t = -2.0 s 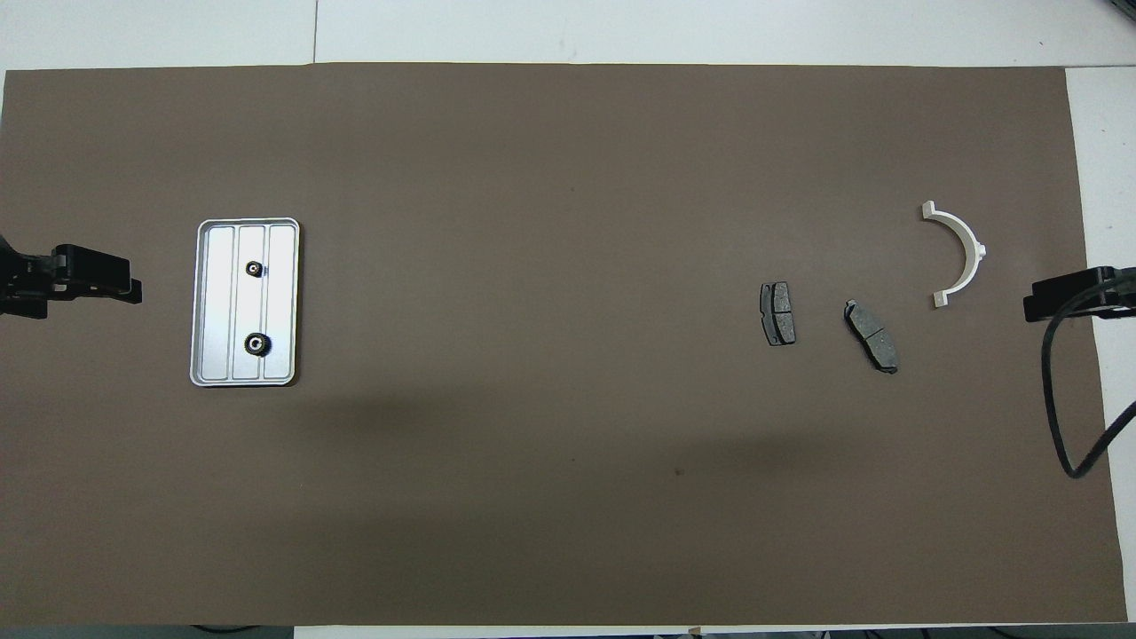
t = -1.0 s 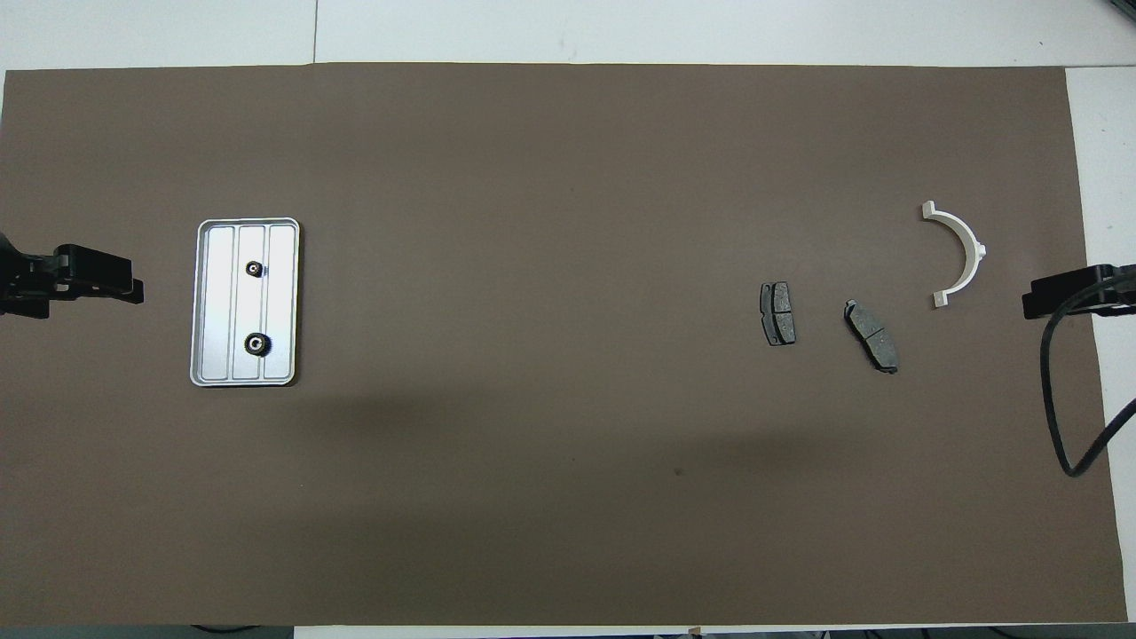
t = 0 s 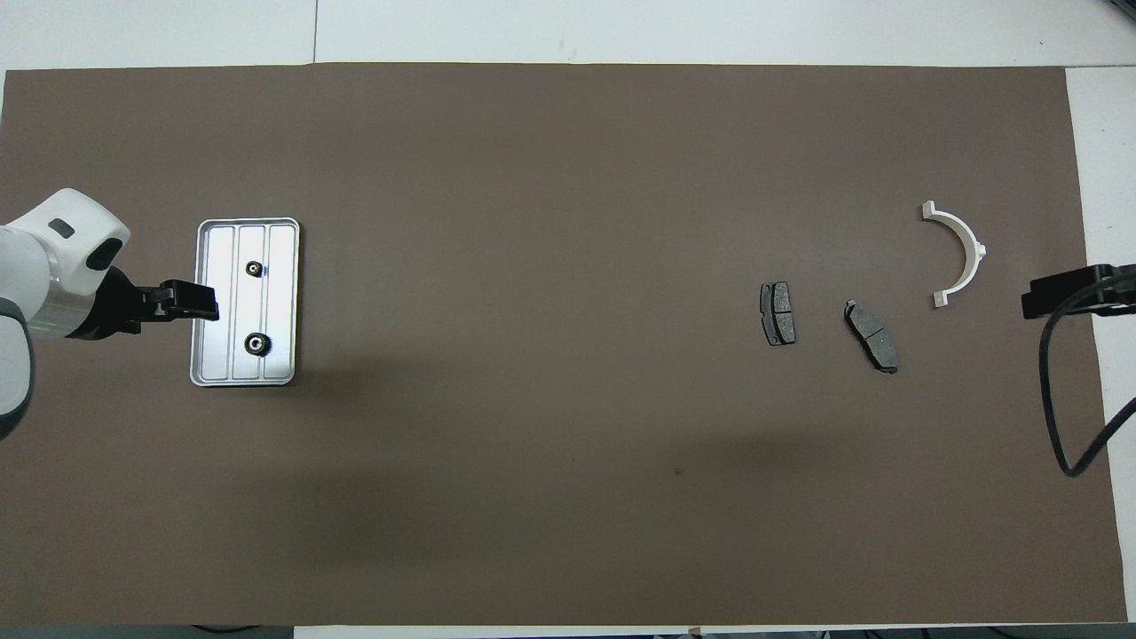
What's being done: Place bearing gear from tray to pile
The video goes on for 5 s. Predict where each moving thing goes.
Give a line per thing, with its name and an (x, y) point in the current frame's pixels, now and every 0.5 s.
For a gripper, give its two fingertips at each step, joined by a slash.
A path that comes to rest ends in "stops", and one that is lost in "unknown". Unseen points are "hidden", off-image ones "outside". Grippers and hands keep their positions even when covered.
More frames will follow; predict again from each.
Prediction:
larger black bearing gear: (257, 344) (257, 344) (257, 344) (257, 344) (257, 344) (257, 344) (307, 298) hidden hidden hidden hidden
robot's left gripper: (209, 309)/(135, 322) (241, 326)/(181, 335) (264, 336)/(212, 344) (277, 344)/(227, 351) (277, 343)/(231, 350) (266, 341)/(244, 344) (291, 292)/(266, 296) (456, 291)/(433, 302) (589, 311)/(568, 323) (608, 310)/(588, 322) (607, 315)/(588, 326)
robot's right gripper: outside/(1032, 305) outside/(1035, 294) outside/(1041, 281) outside/(1041, 279) outside/(1041, 279) outside/(1035, 271) outside/(1034, 271) outside/(1036, 272) (1122, 285)/(1022, 281) (1127, 291)/(1027, 286) (1129, 292)/(1028, 288)

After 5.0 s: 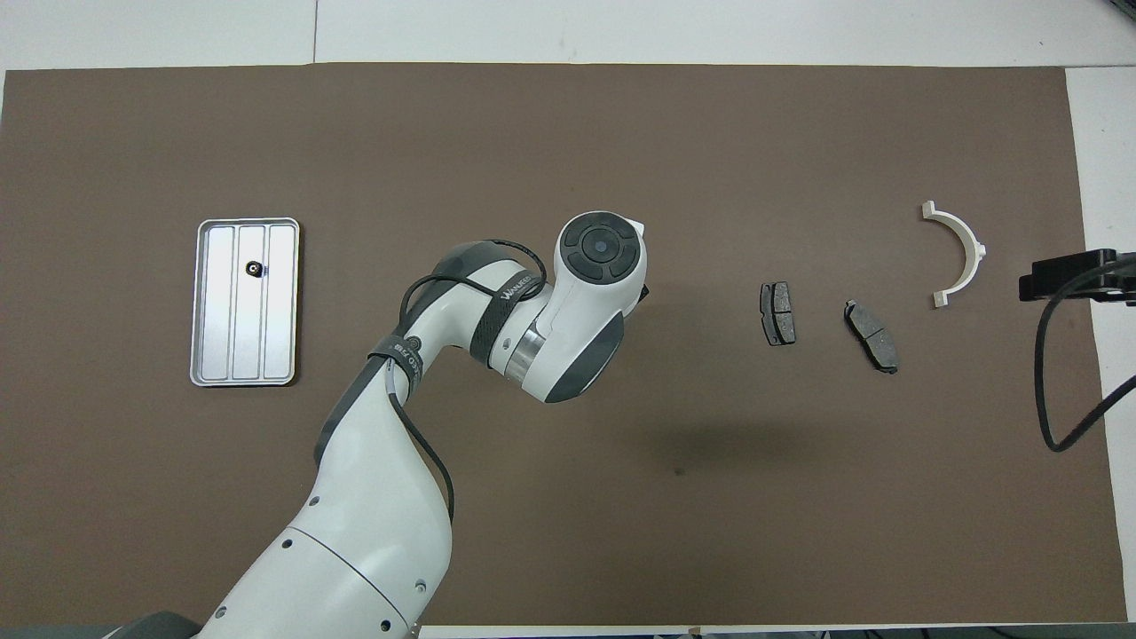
robot's left gripper: (607, 315)/(588, 326) (613, 308)/(578, 331) (577, 271)/(524, 307) (449, 260)/(383, 278) (323, 252)/(262, 254) (271, 246)/(219, 246) (272, 266)/(232, 266) stops
robot's right gripper: (1129, 292)/(1028, 288) outside/(1038, 288) (1120, 285)/(1021, 281) (1011, 225)/(924, 226) (780, 245)/(707, 239) (681, 290)/(611, 283) (614, 317)/(550, 310) (621, 323)/(560, 318) (626, 326)/(566, 322) (634, 324)/(575, 320) (612, 323)/(589, 321)

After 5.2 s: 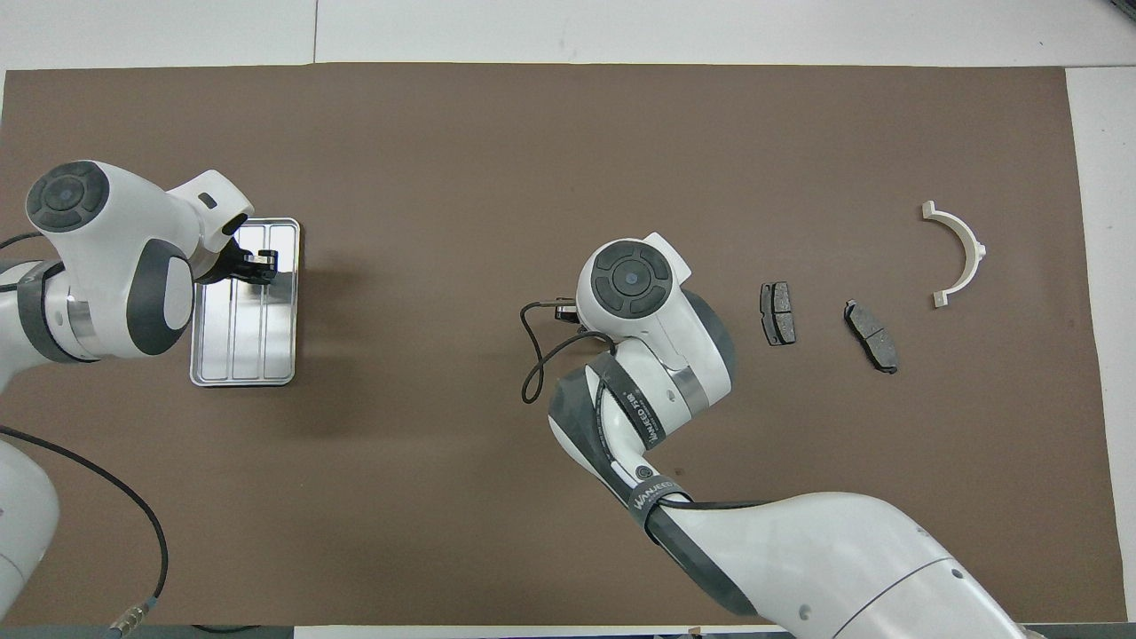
smaller black bearing gear: (254, 270) (257, 262) (348, 237) hidden hidden hidden hidden hidden hidden (566, 304) hidden
robot's left gripper: (264, 272)/(244, 272) (259, 266)/(244, 266) (336, 238)/(320, 242) (501, 278)/(485, 284) (576, 295)/(562, 301) (580, 296)/(566, 302) (576, 303)/(562, 309) (578, 301)/(561, 309) (577, 269)/(524, 295) (396, 206)/(327, 247) (244, 250)/(157, 286)
robot's right gripper: (617, 319)/(594, 317) (746, 241)/(722, 243) (904, 222)/(880, 226) (886, 226)/(863, 230) (886, 229)/(863, 233) (880, 233)/(858, 237) (899, 224)/(849, 232) (884, 210)/(831, 217) (886, 208)/(827, 215) (778, 238)/(718, 237) (634, 291)/(571, 288)

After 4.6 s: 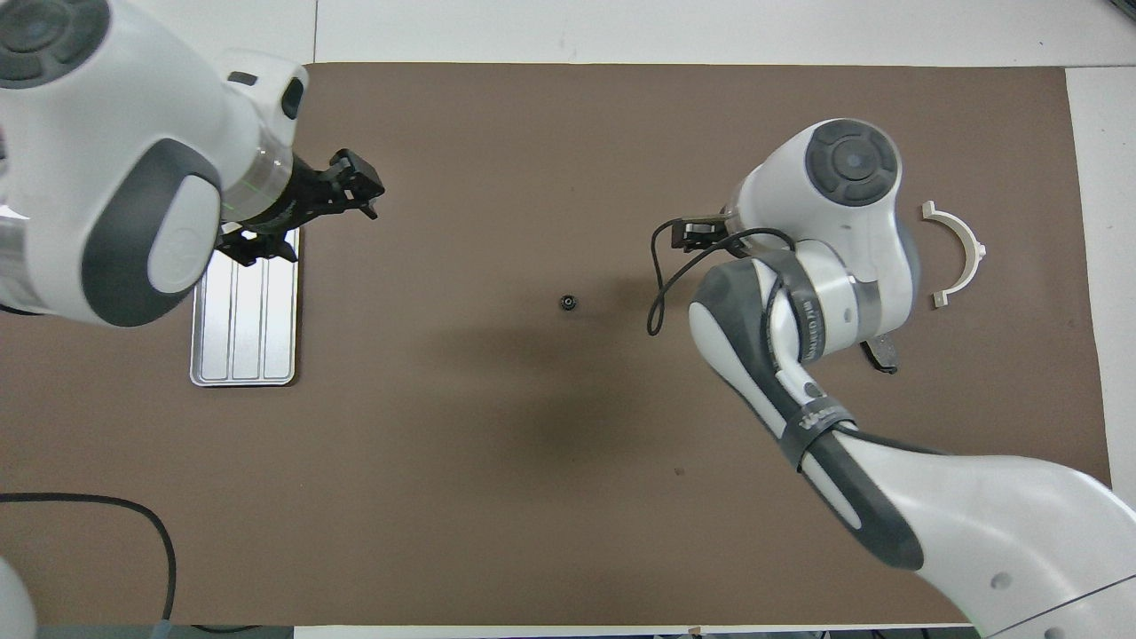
robot's left gripper: (358, 211)/(285, 251) (223, 263)/(133, 298) (148, 302)/(51, 329) (149, 284)/(55, 309) (147, 290)/(54, 312) (142, 293)/(47, 311) (138, 294)/(41, 309) (143, 295)/(46, 309) (156, 301)/(62, 315) (153, 304)/(58, 318) (163, 304)/(68, 317)
robot's right gripper: (744, 248)/(684, 246) (620, 300)/(557, 297) (604, 296)/(545, 296) (603, 297)/(545, 297) (597, 296)/(541, 296) (600, 293)/(544, 292) (597, 294)/(542, 293) (570, 299)/(553, 299) (582, 290)/(567, 290) (734, 193)/(717, 196) (850, 189)/(834, 193)

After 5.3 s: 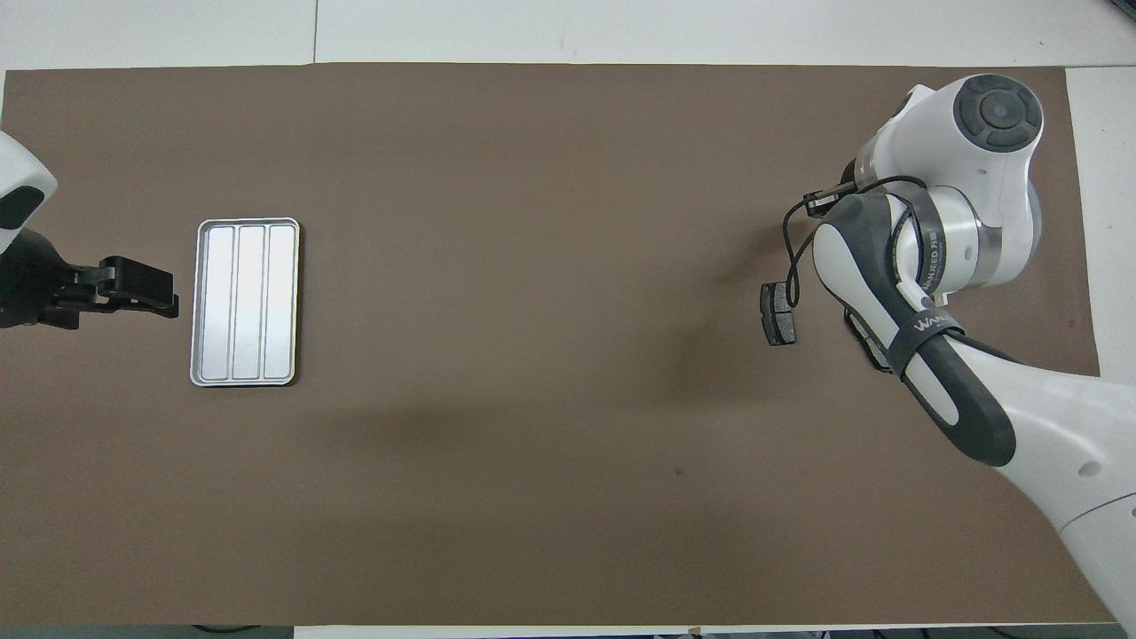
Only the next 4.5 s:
robot's left gripper: (167, 305)/(72, 317) (160, 296)/(66, 309) (160, 293)/(65, 306) (158, 291)/(63, 304) stops
robot's right gripper: (839, 205)/(823, 209) (828, 225)/(813, 229) (826, 235)/(811, 239) (844, 223)/(801, 235) (872, 194)/(804, 207) (987, 184)/(894, 198) (1062, 241)/(963, 248) (1094, 264)/(1000, 265) (1111, 240)/(1014, 241) (1117, 255)/(1019, 256)

